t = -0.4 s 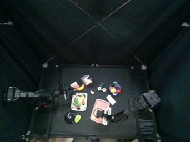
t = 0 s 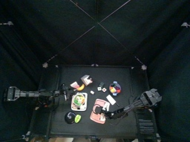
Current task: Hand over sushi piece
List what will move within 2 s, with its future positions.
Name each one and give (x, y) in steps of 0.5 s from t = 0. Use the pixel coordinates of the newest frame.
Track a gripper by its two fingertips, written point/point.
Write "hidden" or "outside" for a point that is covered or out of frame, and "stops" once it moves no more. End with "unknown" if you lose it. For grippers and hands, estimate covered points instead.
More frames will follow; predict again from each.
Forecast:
dark green sushi piece: (97, 110) (90, 103) stops
robot's left gripper: (76, 88)/(77, 94) (79, 98)/(78, 105) (83, 101)/(81, 108) (87, 100)/(85, 108) (87, 101)/(86, 106)
robot's right gripper: (98, 112)/(99, 108) (90, 105)/(91, 101) (87, 106)/(88, 102) stops

